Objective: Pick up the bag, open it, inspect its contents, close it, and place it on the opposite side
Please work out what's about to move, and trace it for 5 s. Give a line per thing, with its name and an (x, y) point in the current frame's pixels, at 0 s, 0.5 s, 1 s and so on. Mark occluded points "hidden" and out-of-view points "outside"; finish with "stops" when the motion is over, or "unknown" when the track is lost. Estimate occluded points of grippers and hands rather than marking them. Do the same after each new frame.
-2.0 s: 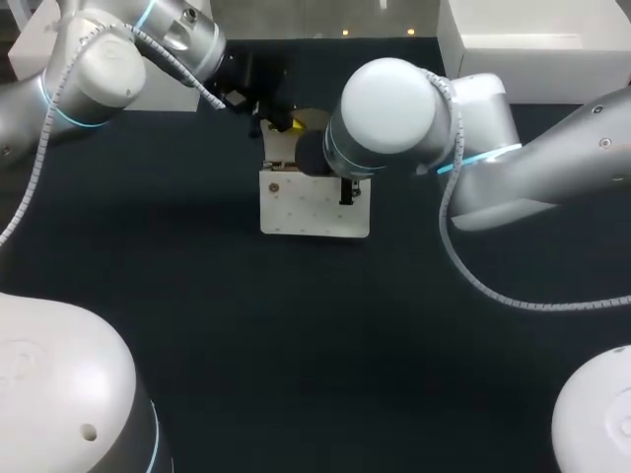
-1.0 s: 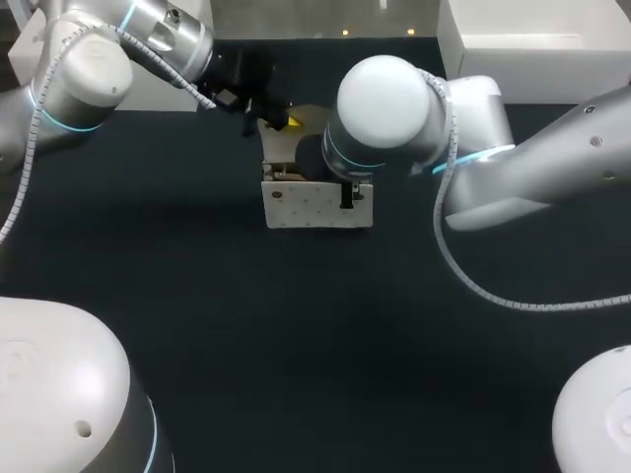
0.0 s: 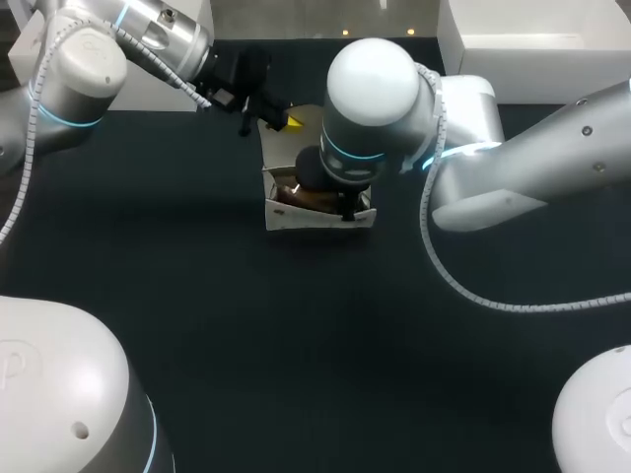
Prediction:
white flap handbag: (317, 173) (317, 173) (317, 173) (317, 173) (317, 174) (316, 177) (316, 176) (317, 178) (315, 182) (313, 185) (312, 188)
robot's left gripper: (296, 121) (296, 122) (297, 122) (297, 122) (298, 122) (300, 124) (300, 124) (300, 129) (299, 140) (297, 146) (299, 149)
robot's right gripper: (344, 189) (343, 187) (342, 186) (342, 185) (342, 169) (347, 155) (351, 161) (350, 174) (350, 192) (345, 211) (344, 218)

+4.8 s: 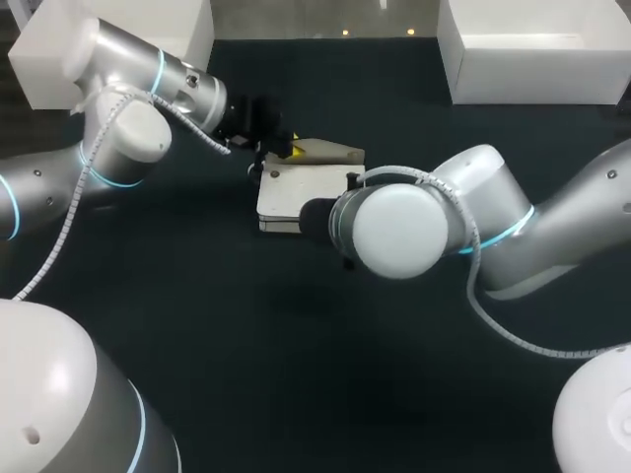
white flap handbag: (312, 187) (312, 189) (310, 192) (310, 194) (310, 194) (310, 196) (311, 202) stops
robot's left gripper: (299, 147) (299, 151) (298, 154) (299, 156) (299, 157) (299, 159) (298, 172) (298, 170) (295, 161) (296, 165) (294, 175)

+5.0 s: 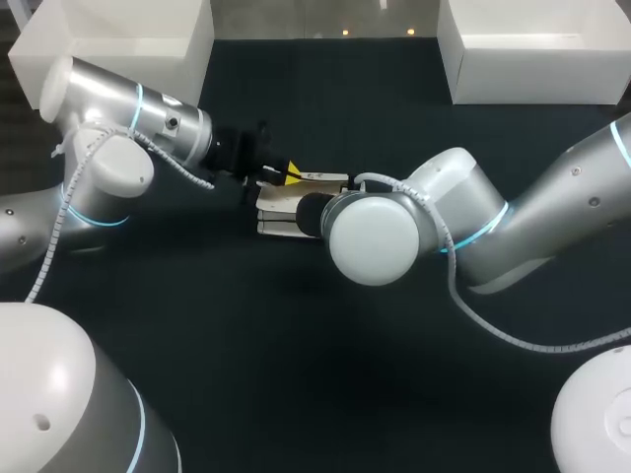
robot's left gripper: (294, 175) (294, 176) (290, 189) (290, 187) (292, 184) (294, 191) (291, 192) (295, 188) (300, 189) (290, 195) (300, 190)

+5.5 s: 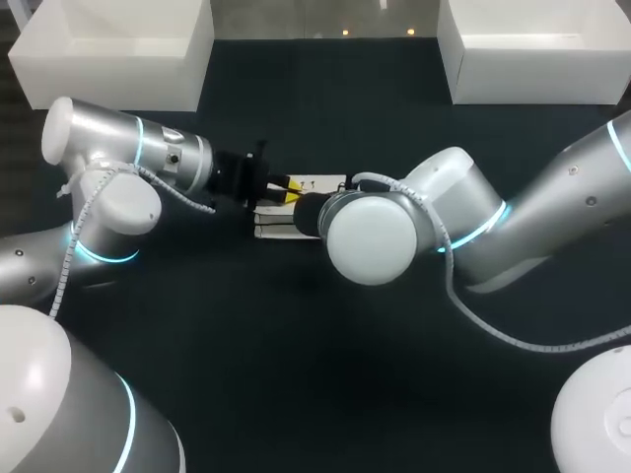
robot's left gripper: (293, 190) (295, 184) (286, 180) (278, 179) (266, 188) (259, 189) (261, 190) (262, 189) (261, 182) (247, 173) (235, 178)
robot's right gripper: (340, 211) (342, 212) (344, 213) (350, 207) (360, 191) (366, 182) (367, 180) (366, 178) (371, 169) (386, 163) (394, 163)

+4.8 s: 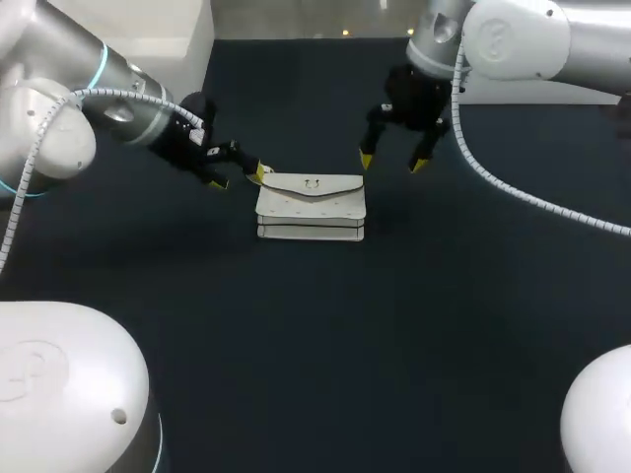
robot's left gripper: (239, 176) (235, 180) (241, 183) (246, 183) (245, 183) (251, 184) (256, 183) (263, 182) stops
robot's right gripper: (392, 163) (394, 165) (383, 167) (373, 172) (373, 170) (373, 181) (365, 182) (361, 182) (359, 184) stops

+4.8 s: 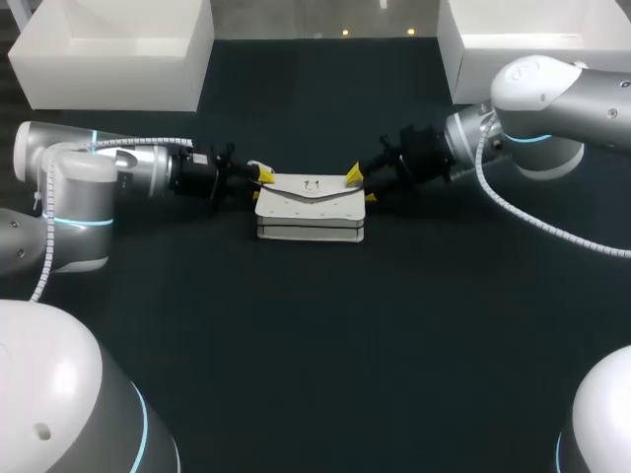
white flap handbag: (311, 207) (311, 206) (312, 206) (312, 206) (312, 206) (304, 205) (292, 203) (260, 198) (226, 186) (197, 177) (176, 166)
robot's left gripper: (266, 184) (266, 184) (259, 186) (257, 197) (262, 200) (261, 198) (246, 196) (211, 189) (177, 176) (147, 169) (122, 158)
robot's right gripper: (359, 188) (358, 188) (370, 186) (392, 188) (404, 186) (414, 186) (424, 181) (424, 175) (441, 159) (462, 150) (479, 148)

